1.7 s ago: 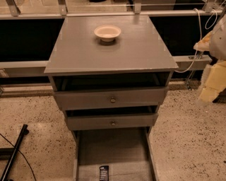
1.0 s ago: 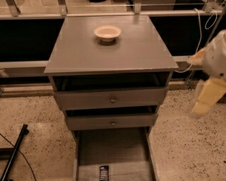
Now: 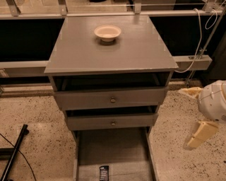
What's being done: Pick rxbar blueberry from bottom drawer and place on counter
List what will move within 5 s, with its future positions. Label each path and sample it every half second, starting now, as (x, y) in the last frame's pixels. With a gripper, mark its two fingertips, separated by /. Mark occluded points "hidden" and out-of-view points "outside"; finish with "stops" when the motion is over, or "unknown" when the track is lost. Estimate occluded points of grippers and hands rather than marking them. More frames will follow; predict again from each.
robot gripper: (179, 91)/(188, 148) (159, 117)/(170, 167) (147, 125)/(159, 171) (138, 124)/(151, 168) (111, 131)/(126, 172) (101, 141)/(117, 179) (102, 141)/(115, 177) (106, 140)/(114, 175) (107, 145)/(112, 178) (107, 147)/(110, 179) (105, 152)/(107, 180)

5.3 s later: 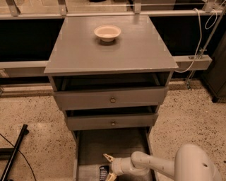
robot gripper: (103, 154)/(105, 180) (102, 157)/(105, 180) (102, 156)/(103, 180) (102, 157)/(102, 180) (102, 159)/(102, 180) (103, 160)/(102, 180) (105, 160)/(106, 180) (104, 161)/(106, 180) (103, 164)/(105, 180) (102, 167)/(104, 180) (101, 167)/(105, 180)

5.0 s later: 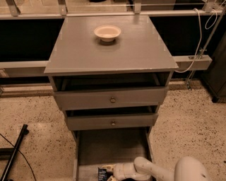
dark blue rxbar: (102, 176) (106, 176) (112, 168) (119, 156) (127, 143) (121, 131) (118, 112) (118, 89) (120, 67) (122, 52) (123, 51)
robot gripper: (101, 167)/(105, 180) (104, 167)/(108, 180) (110, 158)/(113, 174) (117, 146)/(119, 164) (125, 133)/(125, 153) (118, 120)/(120, 141) (115, 101)/(117, 123) (115, 78)/(116, 99) (119, 56)/(117, 75) (123, 42)/(117, 59) (125, 41)/(118, 57)

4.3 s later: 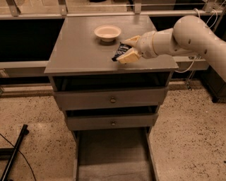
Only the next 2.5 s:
dark blue rxbar: (122, 52) (123, 51) (124, 50) (125, 54) (126, 59) (126, 59)
robot gripper: (122, 42)/(117, 59) (124, 42)/(118, 58) (126, 41)/(119, 56) (129, 39)/(118, 57) (145, 32)/(127, 59) (158, 27)/(136, 59)

